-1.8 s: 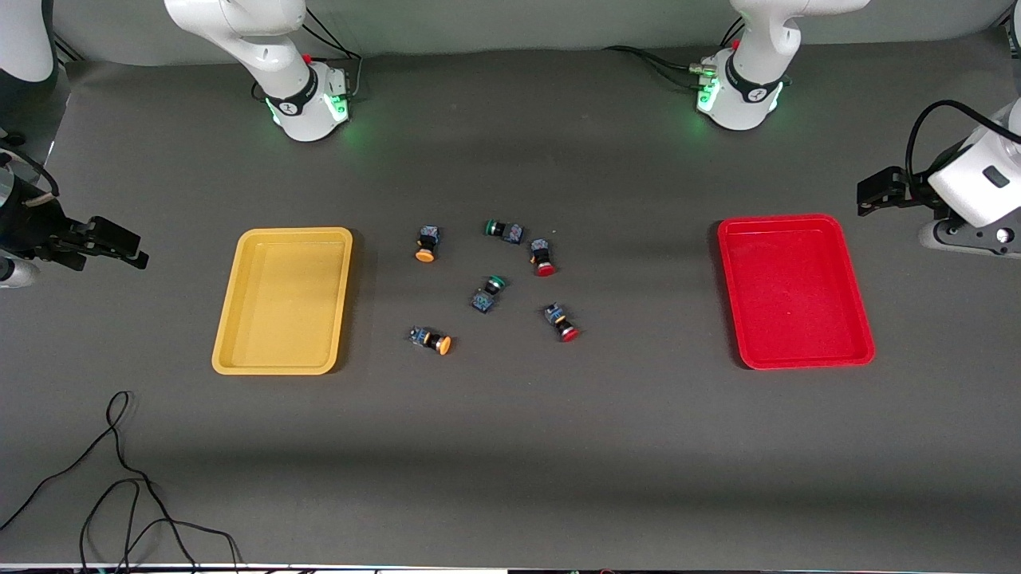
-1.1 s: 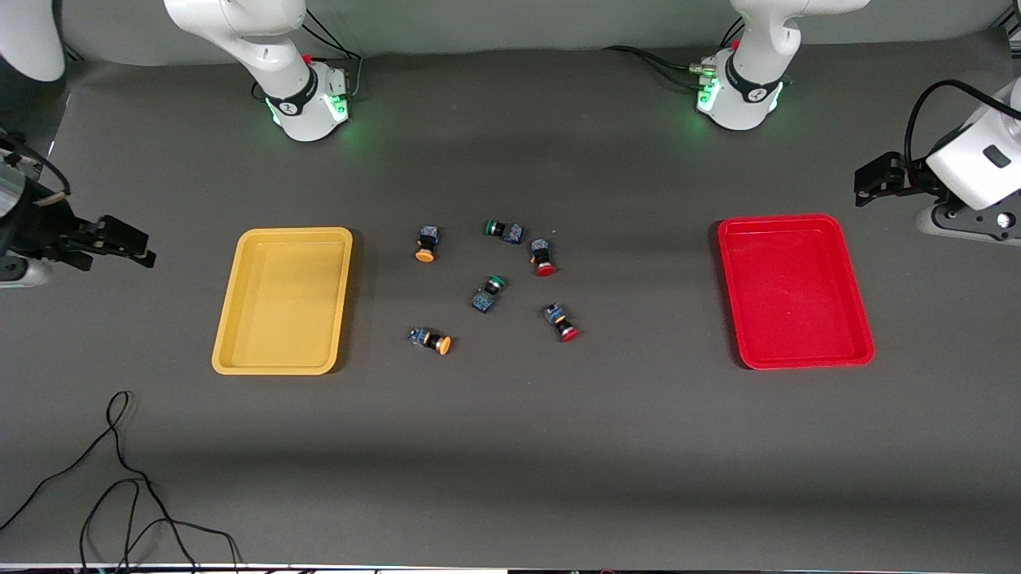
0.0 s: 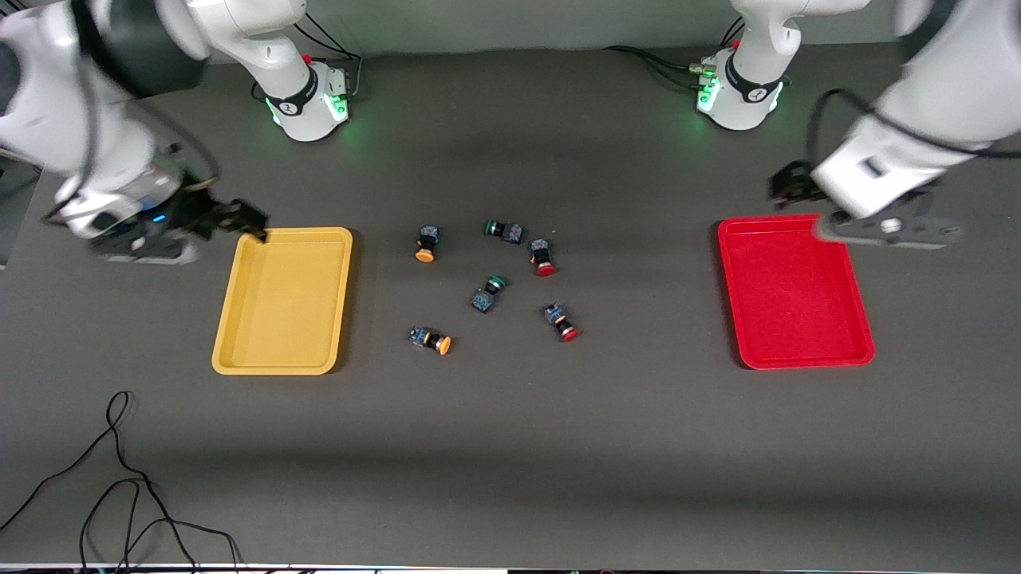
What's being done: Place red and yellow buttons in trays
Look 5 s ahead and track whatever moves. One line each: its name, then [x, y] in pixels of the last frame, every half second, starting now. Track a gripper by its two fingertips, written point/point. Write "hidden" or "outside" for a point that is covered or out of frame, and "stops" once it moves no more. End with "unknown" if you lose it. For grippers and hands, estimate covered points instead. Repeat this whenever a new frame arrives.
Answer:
yellow push button: [426, 244] [426, 244] [426, 244] [426, 244] [426, 244] [426, 244] [421, 241] [405, 238] [330, 256] [196, 293] [218, 299]
red push button: [541, 257] [541, 257] [541, 257] [541, 257] hidden hidden hidden hidden hidden [788, 265] hidden
robot's left gripper: [785, 204]/[854, 209] [637, 259]/[696, 253] [581, 295]/[632, 287] [560, 282]/[604, 274] [539, 272]/[578, 262] [533, 261]/[566, 252] [547, 259]/[564, 255] [620, 261]/[637, 257] [742, 272]/[760, 270] [780, 273]/[797, 274] [766, 268]/[796, 269]
robot's right gripper: [210, 237]/[262, 239] [342, 187]/[389, 197] [380, 181]/[424, 190] [394, 207]/[433, 215] [405, 236]/[442, 243] [412, 242]/[436, 247] [417, 244]/[433, 247] [395, 223]/[415, 227] [314, 250]/[338, 252] [185, 286]/[209, 285] [217, 291]/[236, 292]

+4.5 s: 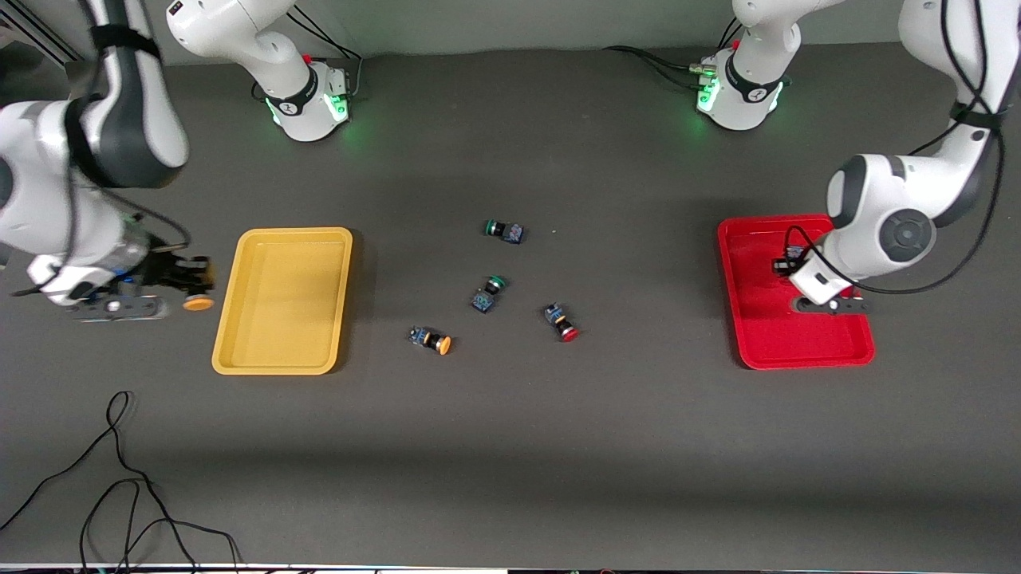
yellow push button: [196, 293] [218, 299] [239, 304] [260, 309] stops
red push button: [560, 322] [560, 322] [560, 322] [560, 322] hidden hidden hidden hidden hidden hidden [794, 292]
robot's left gripper: [780, 273]/[797, 274] [766, 268]/[796, 269] [748, 275]/[799, 276] [640, 304]/[687, 289] [557, 334]/[594, 309] [545, 336]/[579, 315] [561, 332]/[573, 324] [613, 302]/[627, 294] [723, 262]/[742, 259] [797, 295]/[815, 297] [795, 299]/[810, 302]
robot's right gripper: [185, 286]/[209, 285] [217, 291]/[236, 292] [246, 299]/[263, 302] [245, 307]/[269, 311] [228, 308]/[267, 311] [191, 321]/[236, 318] [272, 329]/[319, 313] [355, 341]/[395, 312] [393, 356]/[425, 323] [400, 359]/[429, 328] [410, 355]/[428, 336]

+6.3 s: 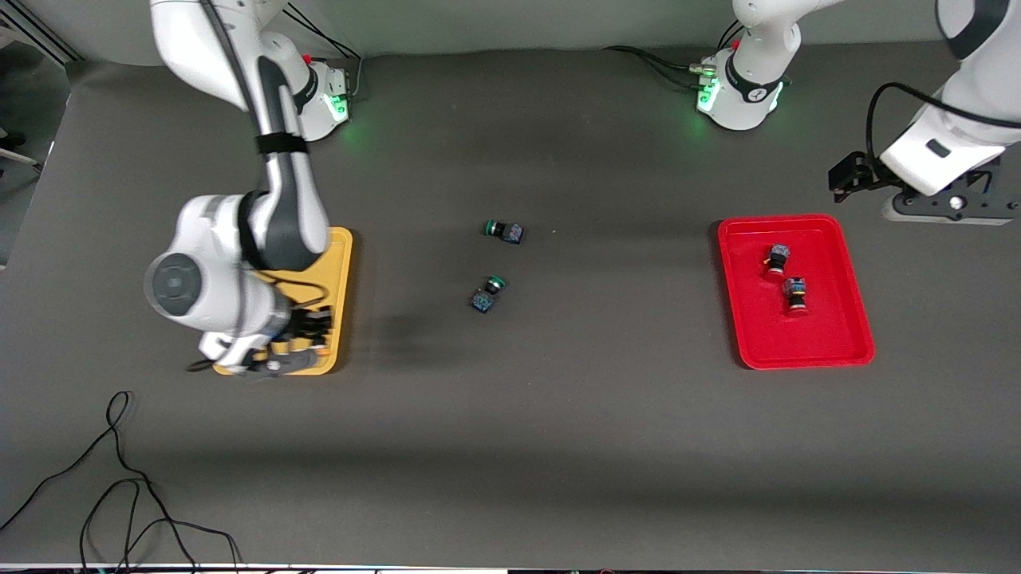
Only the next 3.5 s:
yellow push button: [316, 327] [303, 313] stops
robot's left gripper: [839, 198]/[907, 199] [855, 207]/[924, 209] [855, 210]/[923, 212] [866, 205]/[935, 206] [869, 203]/[939, 202] [879, 207]/[951, 206] [877, 216]/[948, 215] [879, 220]/[950, 220]
robot's right gripper: [312, 334]/[328, 329] [275, 312]/[290, 310] [289, 303]/[311, 300] [249, 313]/[290, 311] [194, 298]/[243, 296] [151, 282]/[203, 282] [107, 269]/[161, 268] [91, 261]/[146, 260]

